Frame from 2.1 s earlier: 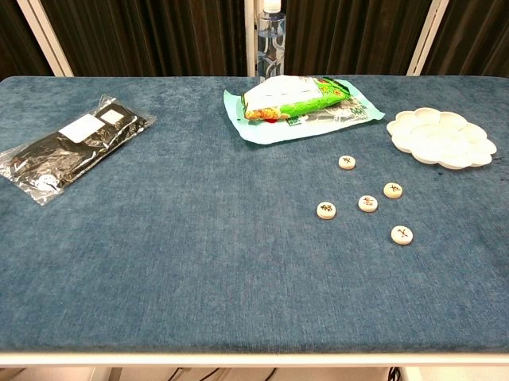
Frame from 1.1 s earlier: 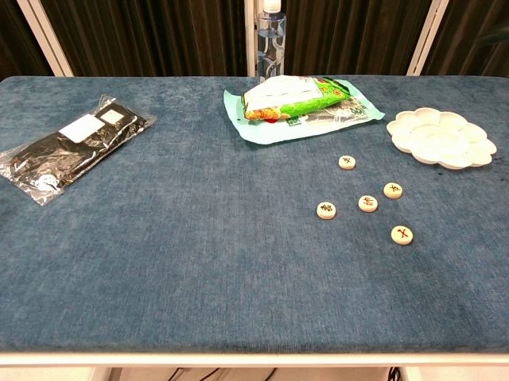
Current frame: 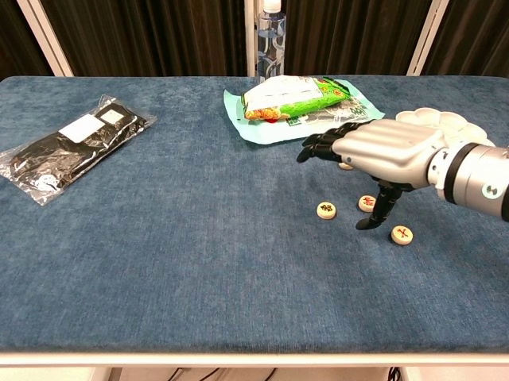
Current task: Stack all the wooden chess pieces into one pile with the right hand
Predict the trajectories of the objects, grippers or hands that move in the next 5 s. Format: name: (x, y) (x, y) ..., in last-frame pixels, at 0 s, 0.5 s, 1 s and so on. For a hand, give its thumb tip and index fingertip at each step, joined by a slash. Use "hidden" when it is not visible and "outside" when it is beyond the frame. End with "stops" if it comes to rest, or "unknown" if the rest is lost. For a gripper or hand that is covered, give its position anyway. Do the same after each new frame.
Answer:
wooden chess piece with black character: (326, 210) (326, 210) (326, 210) (328, 209) (346, 194) (370, 194) (370, 198) stops
right robot hand: (359, 226)/(300, 160) (344, 225)/(305, 182) (337, 221)/(312, 196) (337, 217)/(322, 202) (355, 201)/(339, 186) (379, 202)/(363, 187) (379, 206)/(363, 191) (380, 206)/(362, 191) (389, 204)/(364, 183) (428, 208)/(392, 179) (435, 245)/(393, 211)

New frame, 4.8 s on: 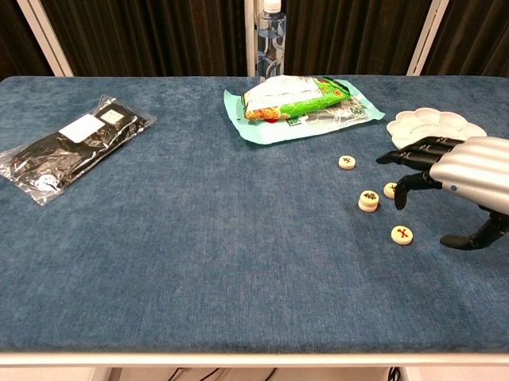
wooden chess piece with red character: (402, 235) (402, 235) (403, 236) (406, 229) (402, 195) (383, 186) (376, 190) (372, 191) stops
right robot hand: (443, 240)/(400, 207) (424, 251)/(383, 217) (418, 248)/(391, 225) (416, 237)/(397, 220) (412, 203)/(393, 186) (391, 194)/(375, 178) (385, 198)/(369, 183) (382, 199)/(366, 184) stops

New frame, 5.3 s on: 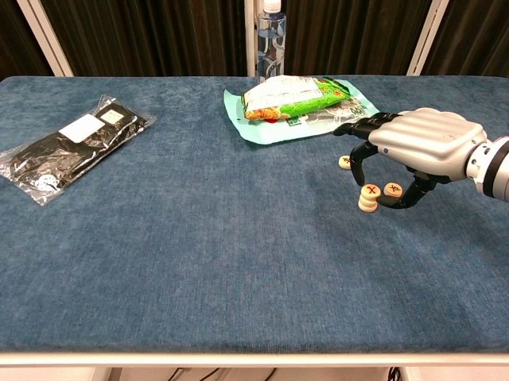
wooden chess piece with black character: (393, 190) (393, 190) (393, 190) (393, 190) (393, 190) (393, 190) (393, 190) (394, 191) (385, 179) (379, 183) (374, 189)
right robot hand: (379, 200)/(361, 184) (397, 183)/(371, 162) (403, 161)/(377, 182) (399, 162)/(373, 182) (406, 161)/(377, 170) (419, 199)/(387, 169) (404, 202)/(383, 181) (403, 200)/(389, 184) (394, 187)/(379, 171) (388, 191)/(372, 175) (384, 196)/(367, 180)

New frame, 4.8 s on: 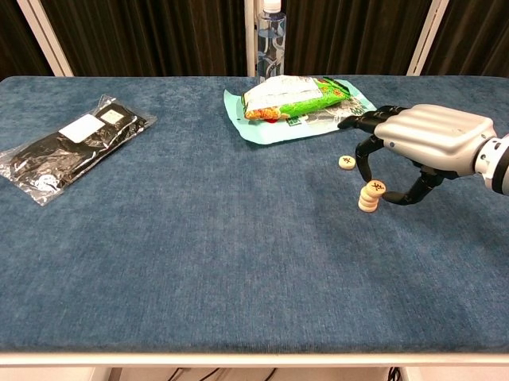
wooden chess piece with black character: (347, 163) (347, 163) (347, 163) (347, 163) (347, 163) (347, 163) (347, 163) (347, 163) (350, 160) (370, 159) (375, 170)
right robot hand: (385, 196)/(368, 180) (381, 195)/(365, 179) (381, 195)/(361, 177) (385, 173)/(362, 153) (376, 168)/(348, 138) (362, 168)/(341, 145) (355, 170)/(340, 154) (355, 170)/(342, 155) (357, 167)/(345, 152) (378, 165)/(364, 151) (384, 177)/(369, 162)

